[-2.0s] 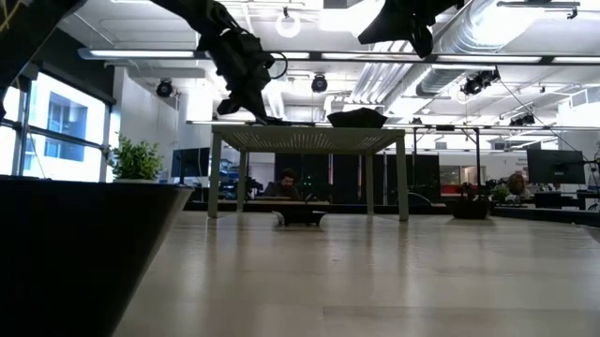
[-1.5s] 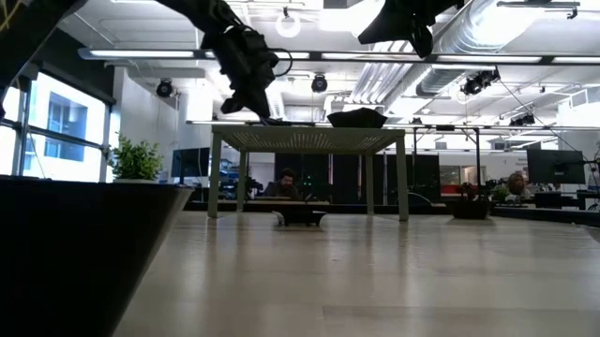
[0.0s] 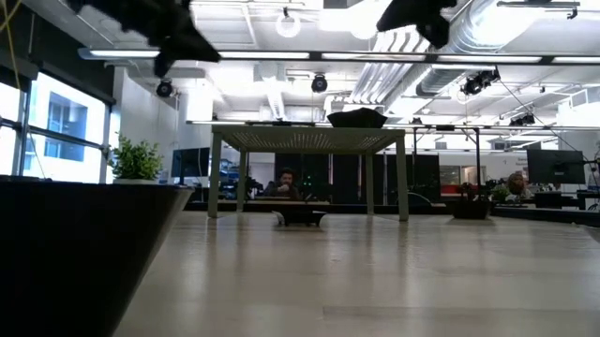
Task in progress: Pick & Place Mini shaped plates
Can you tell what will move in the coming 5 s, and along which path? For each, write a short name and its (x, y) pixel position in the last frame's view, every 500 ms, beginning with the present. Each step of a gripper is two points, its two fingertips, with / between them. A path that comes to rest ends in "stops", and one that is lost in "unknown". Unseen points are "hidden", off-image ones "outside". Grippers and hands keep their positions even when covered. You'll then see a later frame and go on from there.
shallow black oval dish: hidden hidden hidden hidden (559, 241) (521, 215) (459, 172) (492, 210) (503, 221) stops
robot's left gripper: (222, 60)/(222, 60) (187, 67)/(187, 67) (179, 80)/(179, 80) (175, 84)/(175, 84) stops
robot's right gripper: (376, 31)/(376, 31) (483, 30)/(483, 34) outside outside outside (423, 63)/(423, 64) (384, 39)/(384, 39) (391, 42)/(391, 42) (454, 62)/(454, 62) (482, 182)/(488, 190) (503, 222)/(507, 227)

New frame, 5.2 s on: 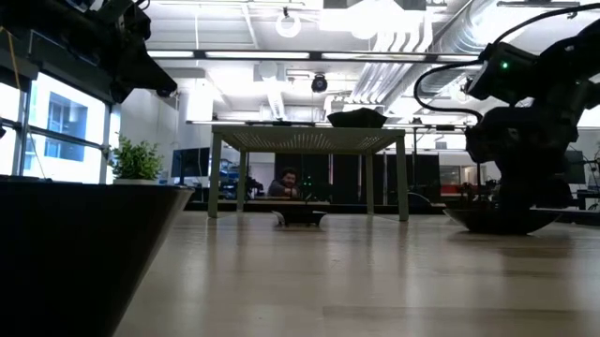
shallow black oval dish: (502, 221) (434, 103) (350, 49) (352, 86) (355, 116) stops
robot's right gripper: (501, 220)/(502, 222) (444, 131)/(445, 132) (365, 56)/(366, 57) (351, 114)/(352, 115) (361, 128)/(361, 128) (358, 118)/(365, 123) (389, 119)/(389, 119) (443, 161)/(446, 162) (456, 175)/(465, 175) (463, 191)/(470, 191) (464, 201)/(469, 201)

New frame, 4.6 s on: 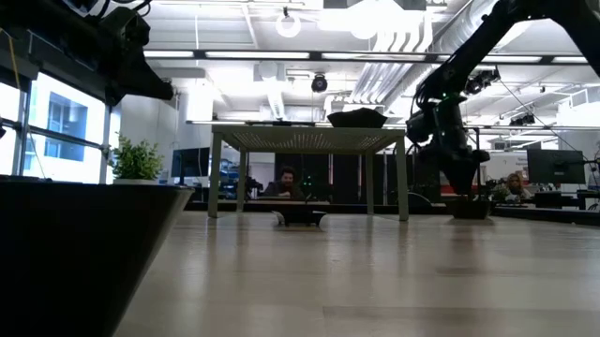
small black bowl: (470, 209) (470, 209) (470, 209) (464, 206) (459, 207) (458, 209) (458, 209) (458, 209) (458, 208) (459, 203) (444, 169)
robot's right gripper: (464, 193)/(470, 193) (466, 202)/(469, 202) (466, 198)/(471, 198) (474, 210)/(477, 210) (464, 174)/(464, 174) (456, 158)/(459, 158) (461, 194)/(467, 193) (439, 195)/(440, 194) (443, 206)/(443, 206) (449, 206)/(449, 206) (454, 166)/(454, 166)

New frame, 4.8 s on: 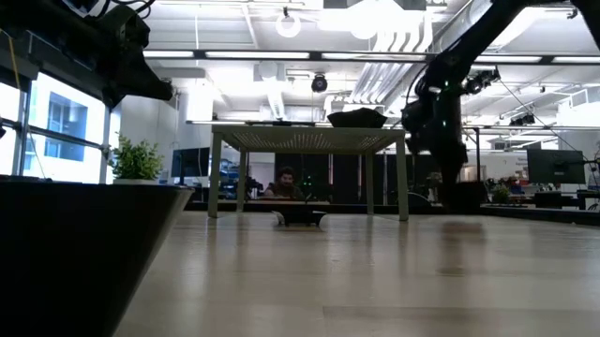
small black bowl: (462, 196) (416, 130) (370, 64) (359, 109) (358, 115) stops
small footed black plate: (299, 218) (299, 218) (299, 218) (299, 218) (299, 218) (299, 218) (299, 218) (299, 218) (295, 211) (259, 132) (262, 90)
robot's right gripper: (452, 192)/(452, 192) (446, 122)/(446, 122) (380, 66)/(380, 67) (363, 106)/(364, 107) (363, 93)/(369, 99) (353, 51)/(354, 51) (325, 139)/(330, 144) (313, 206)/(326, 214) (316, 217)/(317, 217) (279, 156)/(280, 157) (278, 70)/(278, 70)

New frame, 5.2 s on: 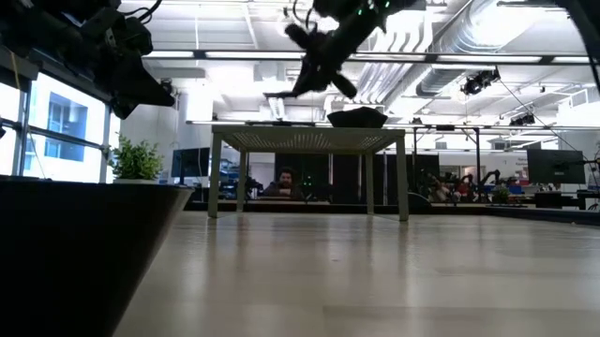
small footed black plate: (279, 95) (278, 121) stops
deep angular black bowl: (37, 262) (37, 262) (37, 262) (37, 262) (37, 262) (44, 262) (74, 260) (105, 258) (117, 257) (64, 258) (52, 253)
robot's left gripper: (174, 102)/(174, 102) (174, 102)/(174, 102) (174, 102)/(174, 102) (172, 107)/(172, 107) (189, 101)/(189, 101) (148, 115)/(147, 97) (37, 213)/(15, 191) outside outside (21, 159)/(20, 155) (270, 135)/(270, 135)
robot's right gripper: (291, 90)/(291, 90) (290, 119)/(291, 119) (287, 121)/(291, 124) (305, 66)/(305, 66) (360, 35)/(360, 35) (409, 22)/(409, 23) (409, 24)/(409, 24) stops

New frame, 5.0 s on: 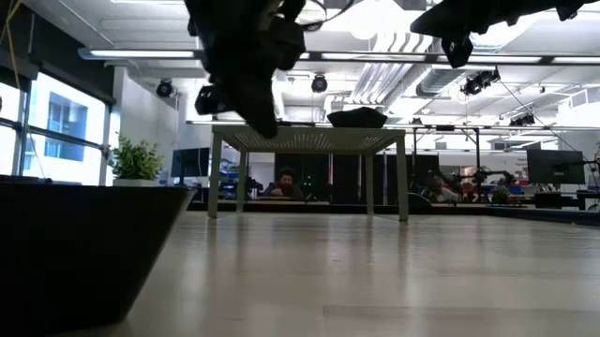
deep angular black bowl: (52, 253) (52, 253) (52, 253) (39, 248) (144, 237) (248, 226) (352, 214) (348, 214) (344, 214) (340, 214) (338, 214)
robot's left gripper: (270, 135)/(270, 135) (131, 54)/(131, 53) (46, 190)/(34, 168) (13, 213)/(12, 212) (271, 137)/(271, 136) (320, 195)/(321, 194) (289, 161)/(305, 152) (263, 56)/(264, 55) (208, 63)/(208, 63) (180, 69)/(180, 69) (191, 67)/(191, 67)
robot's right gripper: (409, 28)/(409, 29) (409, 29)/(409, 30) (410, 29)/(410, 29) (411, 32)/(411, 33) (411, 32)/(411, 33) (412, 34)/(412, 34) (421, 45)/(421, 46) (409, 112)/(409, 115) (365, 193)/(369, 198) (362, 201)/(363, 201) (360, 115)/(360, 115)

